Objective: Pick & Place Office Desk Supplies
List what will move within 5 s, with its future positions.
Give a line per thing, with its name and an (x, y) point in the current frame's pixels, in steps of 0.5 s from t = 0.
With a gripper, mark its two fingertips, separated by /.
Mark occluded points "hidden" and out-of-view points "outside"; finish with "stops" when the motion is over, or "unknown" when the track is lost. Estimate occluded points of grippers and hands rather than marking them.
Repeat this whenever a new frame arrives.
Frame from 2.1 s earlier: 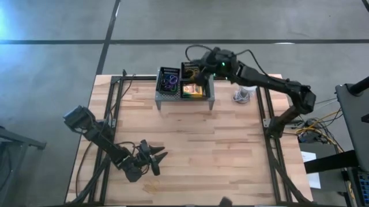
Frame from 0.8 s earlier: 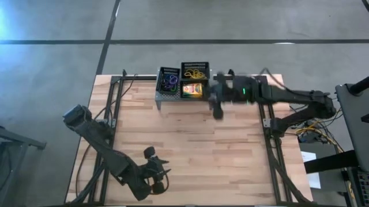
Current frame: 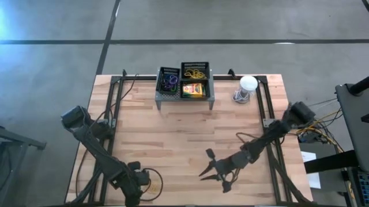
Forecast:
yellow rubber band: (151, 186) (151, 186) hidden hidden hidden hidden (182, 167) (184, 158) (186, 148) (189, 138) (192, 113)
robot's left gripper: (140, 184)/(140, 191) (149, 178)/(148, 185) (156, 184)/(154, 190) (157, 183)/(156, 188) (158, 186)/(158, 186) (171, 175)/(171, 175) (180, 166)/(180, 166) (182, 165)/(182, 165) (178, 162)/(179, 166) (169, 153)/(171, 162) (170, 154)/(171, 162)
robot's right gripper: (201, 179)/(199, 176) (182, 182)/(181, 179) (176, 186)/(175, 184) (176, 186)/(175, 183) (179, 183)/(178, 181) (199, 164)/(199, 162) (192, 167)/(192, 163) (176, 175)/(176, 168) (178, 168)/(178, 168) (189, 137)/(189, 137) (194, 74)/(194, 74)

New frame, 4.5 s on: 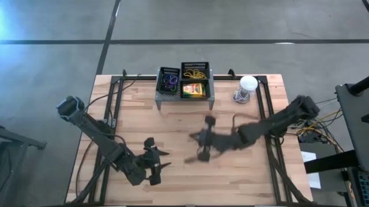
yellow rubber band: (189, 138) (192, 113) (196, 88) (198, 73) stops
robot's left gripper: (169, 153)/(171, 162) (170, 154)/(171, 162) (170, 154)/(171, 162) (169, 146)/(172, 153) (163, 124)/(165, 131) (154, 114)/(155, 117) (147, 114)/(147, 116) (145, 115)/(145, 118) (146, 117)/(146, 119) (146, 120)/(146, 122) (147, 120)/(146, 123)
robot's right gripper: (189, 137)/(189, 137) (194, 74)/(194, 74) (198, 68)/(198, 68) (209, 90)/(210, 86) (233, 134)/(232, 132) (239, 139)/(239, 139) (238, 133)/(238, 133) (236, 127)/(236, 127) stops

